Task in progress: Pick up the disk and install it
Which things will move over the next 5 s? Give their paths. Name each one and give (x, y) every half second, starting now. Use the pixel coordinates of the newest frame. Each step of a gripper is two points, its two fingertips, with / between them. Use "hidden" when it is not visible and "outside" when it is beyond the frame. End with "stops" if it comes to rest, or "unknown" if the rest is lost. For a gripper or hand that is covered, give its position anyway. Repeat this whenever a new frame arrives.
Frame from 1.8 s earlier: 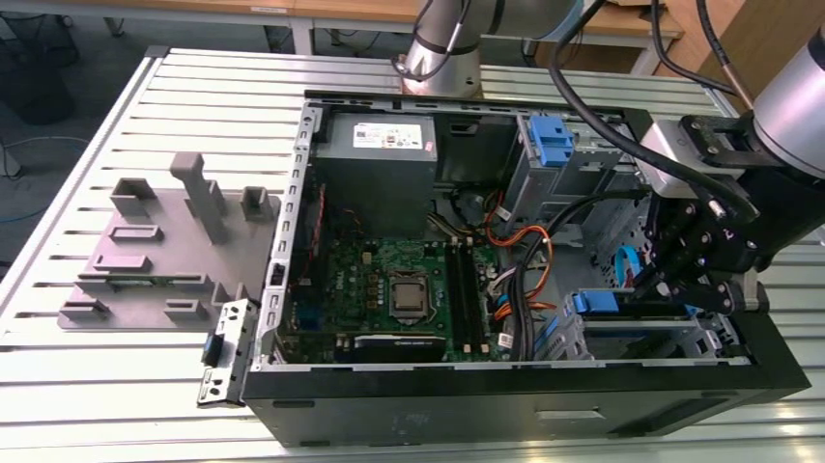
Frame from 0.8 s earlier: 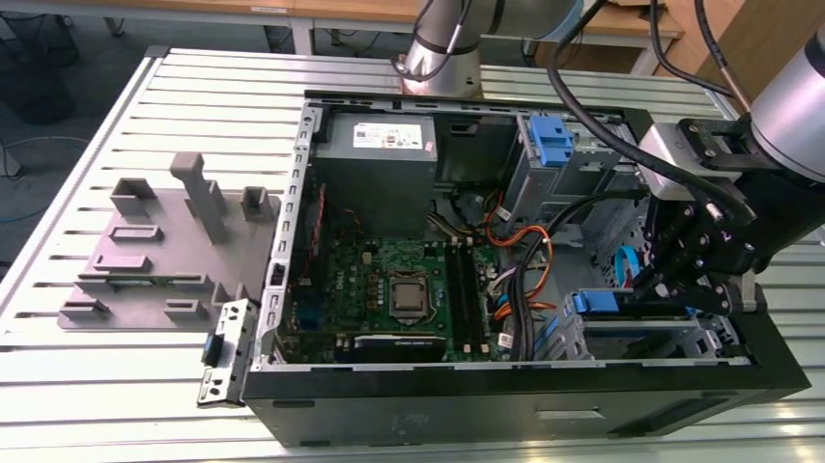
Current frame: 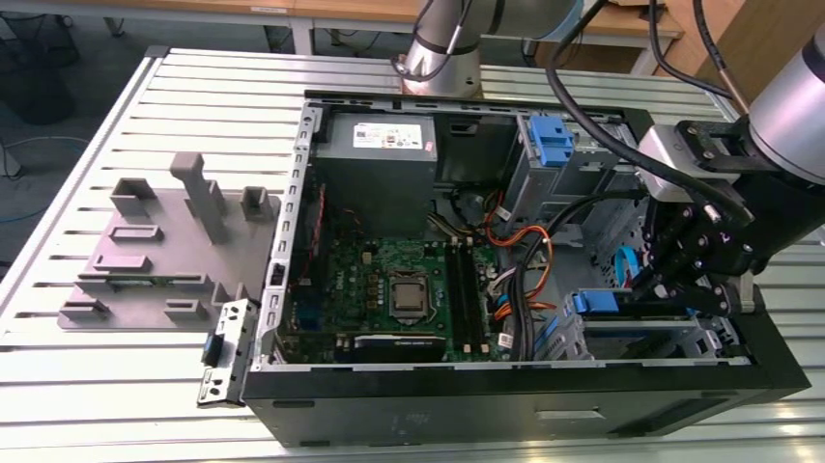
gripper: (646, 290)/(649, 296) (646, 291)/(648, 297) (645, 291)/(648, 297) (644, 287)/(649, 301) (646, 284)/(652, 298) (651, 280)/(657, 293) (655, 275)/(661, 288) (657, 273)/(663, 287) (659, 271)/(665, 285) stops

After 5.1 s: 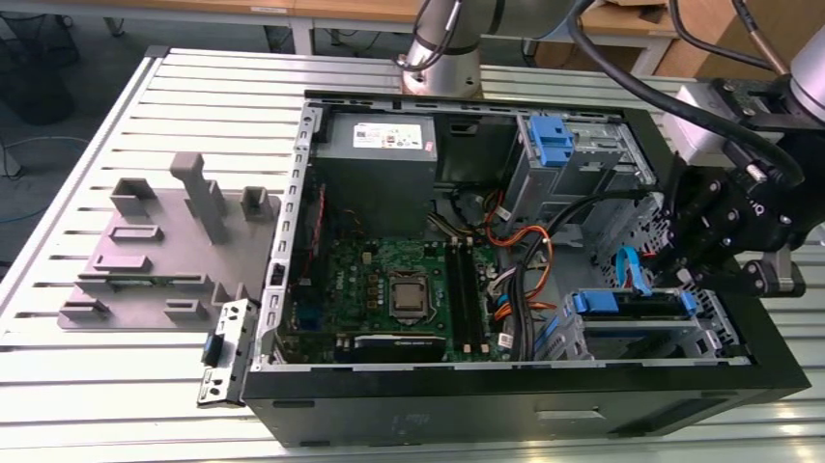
gripper: (663, 269)/(669, 283) (666, 268)/(672, 282) (668, 267)/(675, 280) (673, 266)/(679, 279) (677, 264)/(684, 277) (681, 263)/(687, 276) (684, 263)/(690, 276) (687, 265)/(693, 278) stops

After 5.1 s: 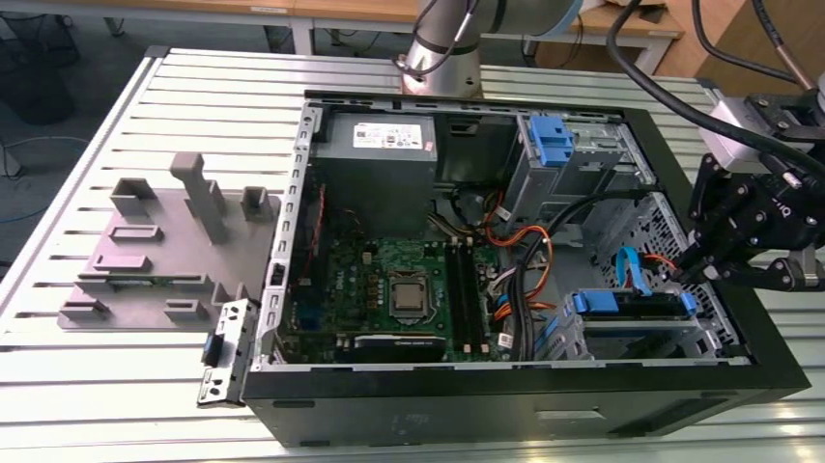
gripper: (690, 267)/(696, 280) (690, 267)/(696, 280) (692, 271)/(695, 277) (692, 271)/(695, 276) (687, 271)/(689, 277) (681, 272)/(684, 278) (682, 278)/(685, 284) (682, 282)/(685, 288) (682, 286)/(685, 292) stops

